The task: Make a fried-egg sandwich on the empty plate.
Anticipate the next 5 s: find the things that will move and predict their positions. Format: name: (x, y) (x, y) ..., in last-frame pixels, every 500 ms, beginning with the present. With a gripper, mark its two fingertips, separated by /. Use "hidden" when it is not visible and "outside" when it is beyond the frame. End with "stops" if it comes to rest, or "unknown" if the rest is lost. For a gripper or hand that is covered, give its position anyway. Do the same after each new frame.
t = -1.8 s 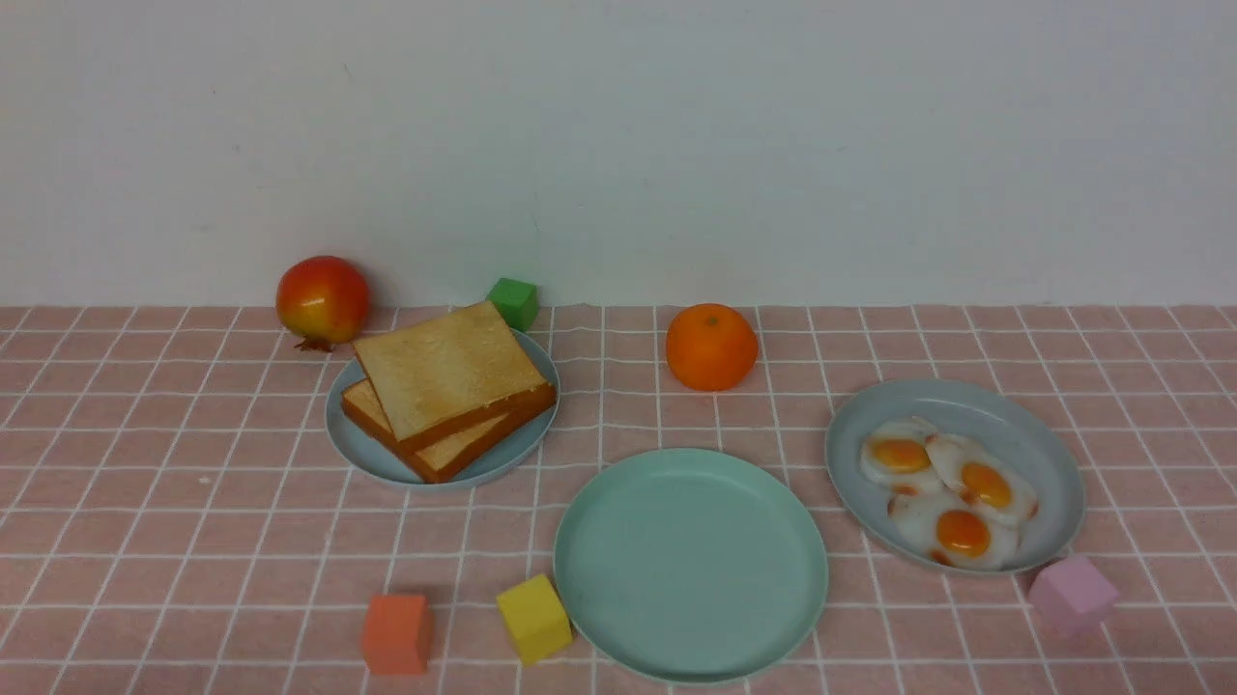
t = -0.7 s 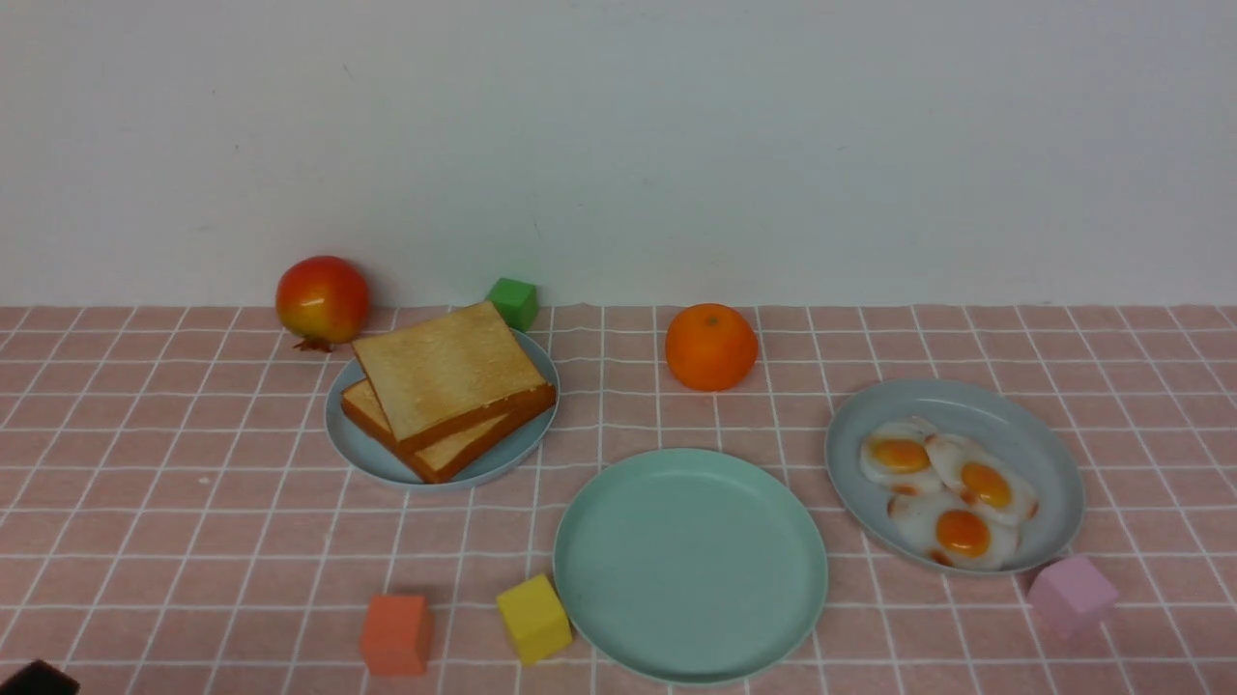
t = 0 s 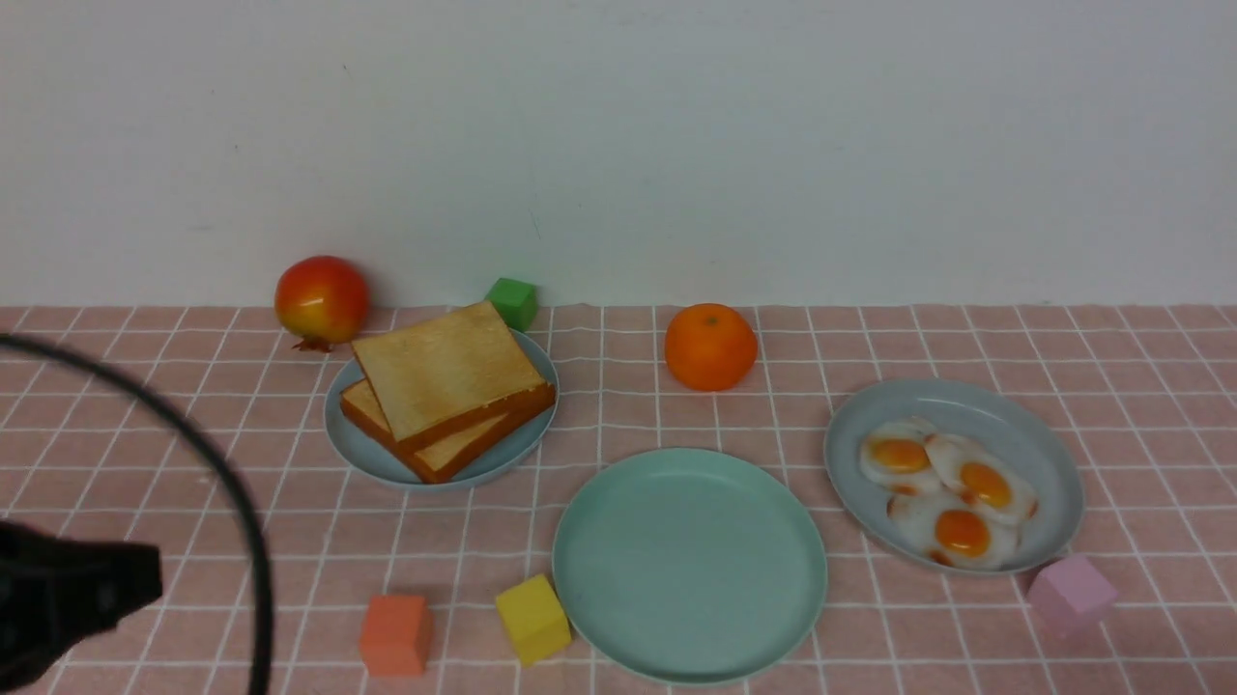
slice of toast: (448, 375) (448, 375) (451, 371) (454, 360) (452, 347) (444, 307) (673, 505) (723, 565) (709, 560) (699, 567) (698, 569)
robot's left gripper: (128, 565)/(130, 565) (439, 435)/(441, 436) (445, 393)/(452, 398) (435, 379)/(467, 408) (446, 392)/(448, 394) (433, 332)/(436, 334) (672, 534)/(675, 538) (731, 608)/(734, 611) (704, 581)/(706, 585) (695, 582)/(710, 611) (738, 473)/(785, 512)

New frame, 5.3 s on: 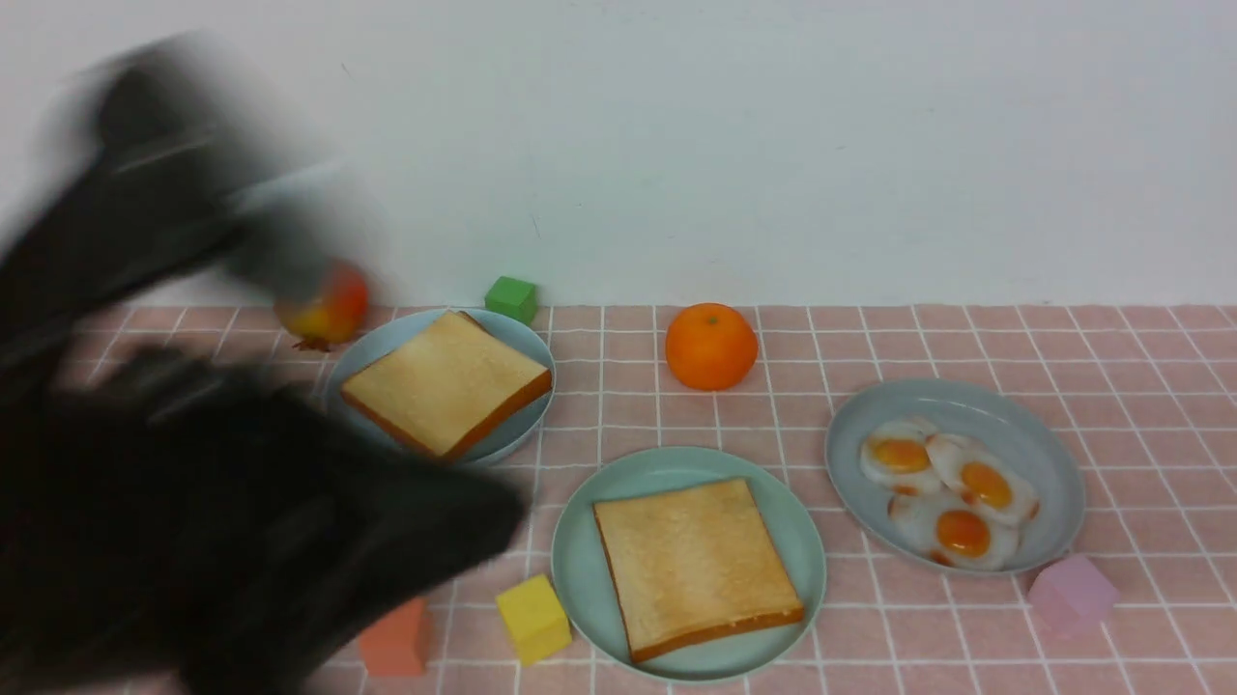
fried egg: (982, 479) (982, 480) (984, 483) (990, 486) (1013, 485) (1017, 458) (818, 496) (721, 577) (698, 558) stops
robot's left gripper: (529, 494)/(532, 496) outside outside outside outside outside (209, 685)/(211, 686) (206, 680)/(208, 682) (210, 688)/(212, 690) (210, 689)/(212, 691) (241, 684)/(243, 685)
robot's right gripper: outside (995, 496)/(1015, 483) (944, 477)/(991, 443) (935, 496)/(976, 461) (967, 488)/(971, 484) (967, 451)/(968, 450) (767, 475)/(769, 473) (669, 581)/(671, 579) (645, 556)/(647, 554) (649, 564)/(661, 546) (782, 485)/(816, 455)

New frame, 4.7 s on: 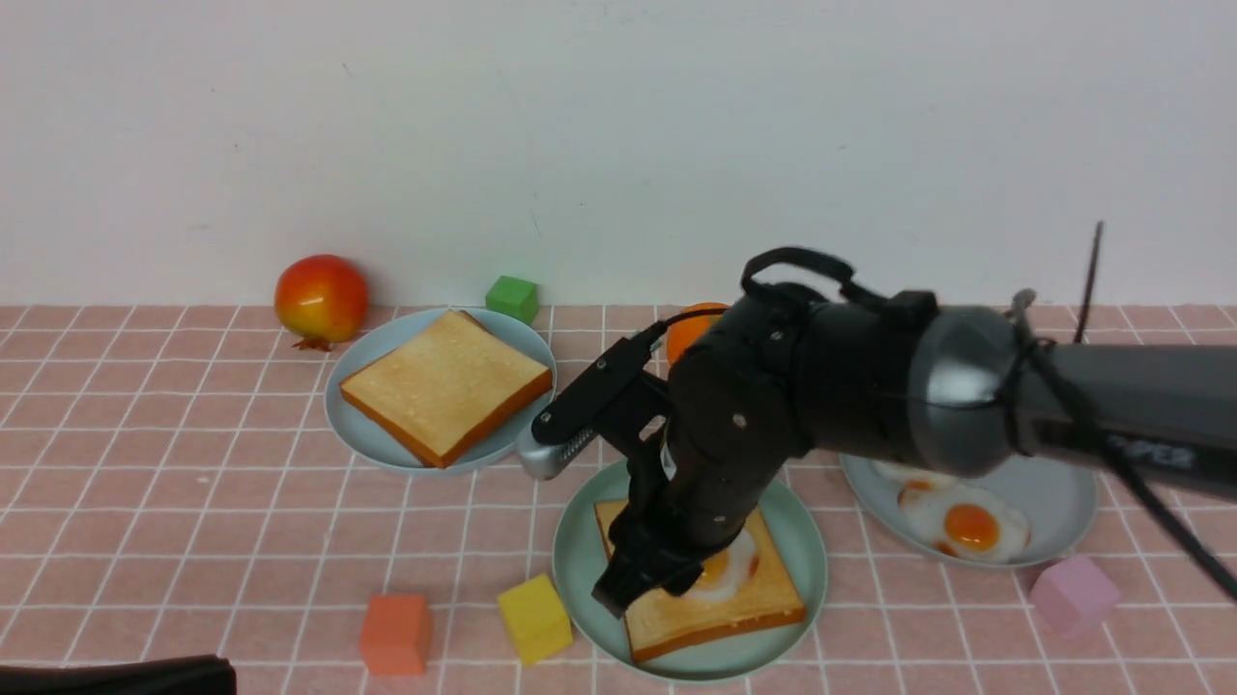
slice of toast: (446, 386) (446, 386) (446, 386) (446, 386) (446, 386) (446, 386) (446, 386) (445, 387) (442, 388) (433, 356) (510, 401)
robot's left gripper: (210, 689)/(212, 691) (313, 628)/(315, 629) (454, 414)/(456, 414) (471, 398)/(488, 406) (455, 385)/(503, 410) (454, 394)/(498, 420) (450, 381)/(494, 405) (452, 406)/(499, 431) (477, 419)/(478, 420) (468, 378)/(469, 379) (453, 330)/(455, 330)
robot's right gripper: (640, 579)/(668, 539) (962, 512)/(970, 507) outside outside outside outside outside outside outside outside outside

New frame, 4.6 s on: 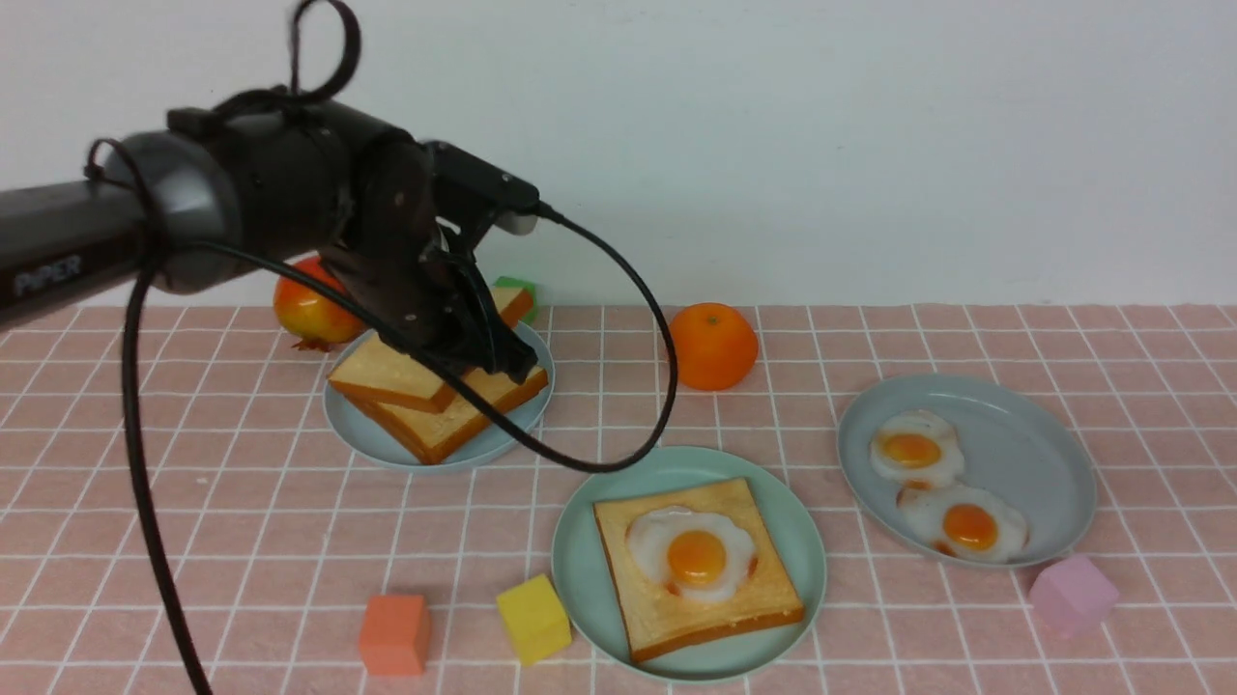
slice of toast: (431, 346) (530, 415) (628, 485) (705, 548) (703, 564) stops
robot's left gripper: (465, 355)/(467, 356) (477, 335)/(479, 336) (693, 542)/(695, 543) (716, 573)/(717, 575) (717, 606)/(718, 608) (713, 617)/(716, 624) (704, 597)/(721, 638) (754, 491)/(761, 499) (481, 494)/(483, 496) outside outside

